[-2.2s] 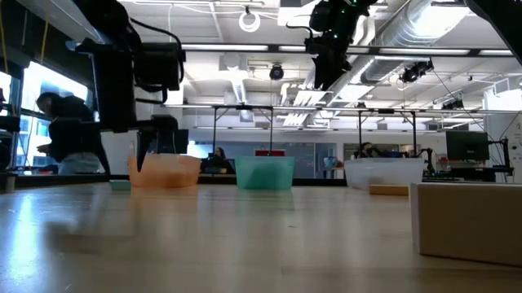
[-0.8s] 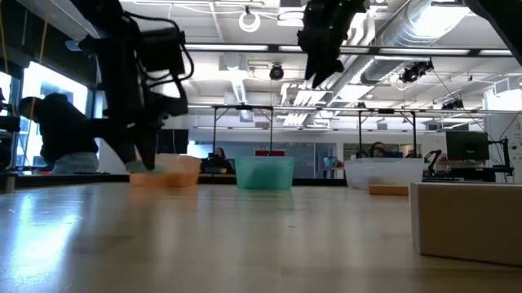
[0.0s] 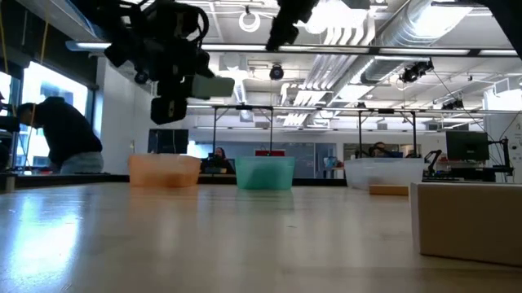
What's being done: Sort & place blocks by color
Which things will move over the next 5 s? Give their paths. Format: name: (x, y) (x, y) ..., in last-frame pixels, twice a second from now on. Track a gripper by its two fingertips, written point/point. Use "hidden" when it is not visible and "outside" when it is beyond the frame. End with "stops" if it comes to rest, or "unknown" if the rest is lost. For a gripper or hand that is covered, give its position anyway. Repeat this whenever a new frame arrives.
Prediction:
green block: (209, 87) (214, 15) hidden hidden hidden hidden hidden hidden hidden (256, 26) (260, 68)
robot's left gripper: (208, 96)/(210, 83) (215, 25)/(213, 10) (211, 2)/outside outside outside outside outside outside outside (242, 28)/outside (242, 68)/(243, 48)
robot's right gripper: (272, 35)/(268, 48) outside/(236, 7) outside outside outside outside outside outside outside (258, 22)/(258, 24) (274, 91)/(274, 92)

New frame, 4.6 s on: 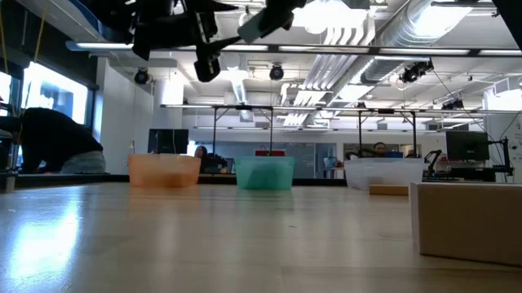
green block: (256, 26) (261, 78) (264, 122) (265, 136) (266, 146) (265, 157) (263, 177) stops
robot's left gripper: (243, 36)/(238, 9) (239, 79)/(243, 62) (225, 103)/(233, 93) (219, 106)/(228, 100) (217, 108)/(226, 103) (217, 108)/(226, 103) (215, 110)/(224, 106) (204, 120)/(213, 117) stops
robot's right gripper: (262, 32)/(262, 34) (270, 100)/(270, 100) (265, 126)/(266, 126) (265, 138)/(267, 139) (265, 153)/(267, 154) (266, 154)/(269, 155) (264, 152)/(273, 155) (272, 140)/(281, 144) (310, 148)/(317, 149) (355, 140)/(356, 136) (385, 133)/(387, 129)

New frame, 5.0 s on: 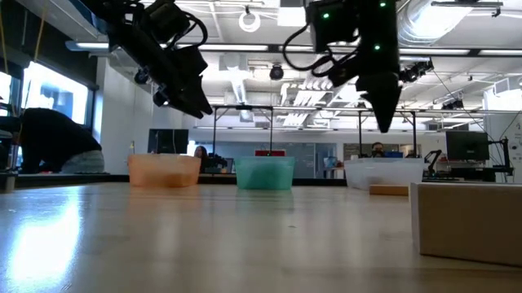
orange block: (390, 190) (390, 190) (390, 190) (390, 190) (388, 190) (372, 176) (330, 129) (280, 68) (256, 24) (255, 21) (251, 13)
robot's left gripper: (203, 117)/(211, 114) (203, 117)/(211, 113) (203, 117)/(211, 113) (202, 117)/(211, 113) (202, 117)/(211, 113) (208, 116)/(216, 108) (218, 105)/(225, 89) (234, 77)/(238, 50) (245, 47)/(241, 17) (249, 34)/(245, 4) (250, 26)/outside
robot's right gripper: (385, 133)/(387, 129) (395, 140)/(400, 142) (387, 163)/(393, 165) (388, 178)/(393, 177) (396, 200)/(401, 197) (394, 192)/(397, 193) (335, 134)/(338, 139) (282, 68)/(285, 77) (257, 22)/(259, 33) (255, 18)/(257, 29) (250, 9)/(252, 20)

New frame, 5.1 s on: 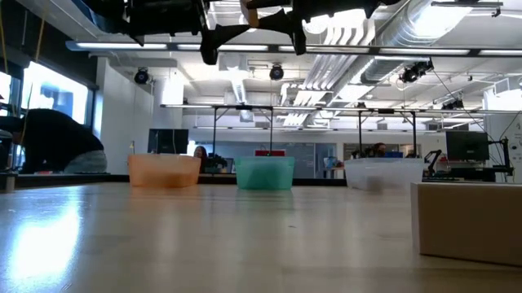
orange block: (250, 11) (248, 9) (246, 12) (241, 25) (225, 80) (194, 120) (170, 144) (163, 158) (166, 163) (171, 174) (174, 179)
robot's left gripper: (250, 26)/outside (249, 22)/outside (249, 13)/outside (248, 14)/(247, 2) (237, 68)/(238, 60) (195, 120)/(200, 117) (171, 134)/(177, 133) (165, 157)/(172, 157) (163, 158)/(174, 158) (167, 153)/(180, 152) (181, 133)/(194, 124)
robot's right gripper: (248, 8)/(250, 19) (246, 5)/(248, 16) (243, 8)/(245, 19) (241, 10)/(243, 24) (244, 24)/(253, 57) (249, 38)/(260, 69) (250, 42)/(262, 72) (282, 72)/(300, 103) (357, 87)/(380, 115) (496, 90)/(499, 112) outside

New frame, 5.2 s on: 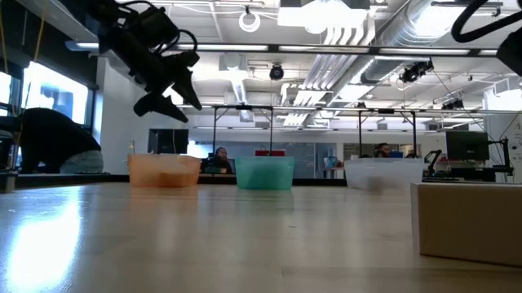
green block: hidden hidden hidden hidden hidden (386, 126) (301, 95) (272, 88) (263, 108) (268, 146) (272, 154)
robot's left gripper: (187, 122)/(200, 111) (198, 110)/(210, 97) (207, 103)/(217, 87) (211, 98)/(221, 81) (224, 80)/(232, 62) (225, 77)/(233, 61) (215, 84)/(224, 74) (210, 86)/(220, 77) stops
robot's right gripper: outside outside outside outside outside (389, 129)/(393, 137) (299, 96)/(304, 103) (260, 76)/(265, 82) (258, 111)/(263, 115) (263, 145)/(268, 148) (266, 150)/(271, 154)

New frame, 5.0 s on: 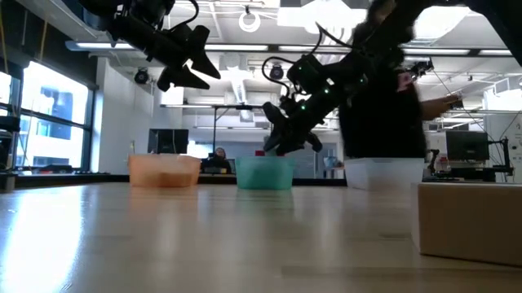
green block: (272, 154) (272, 175) stops
robot's left gripper: (210, 87)/(220, 78) (211, 87)/(221, 77) (209, 91)/(219, 82) (209, 91)/(219, 82) (211, 93)/(220, 83) (216, 92)/(226, 77) (217, 77)/(226, 53) (201, 63)/(209, 31) (191, 53)/(199, 16) stops
robot's right gripper: (266, 150)/(271, 154) (264, 149)/(275, 157) (269, 122)/(280, 130) (271, 78)/(281, 91) (268, 46)/(276, 64) (297, 19)/(302, 48) outside/(349, 23) outside outside (420, 5)/(408, 54) (411, 110)/(409, 133)

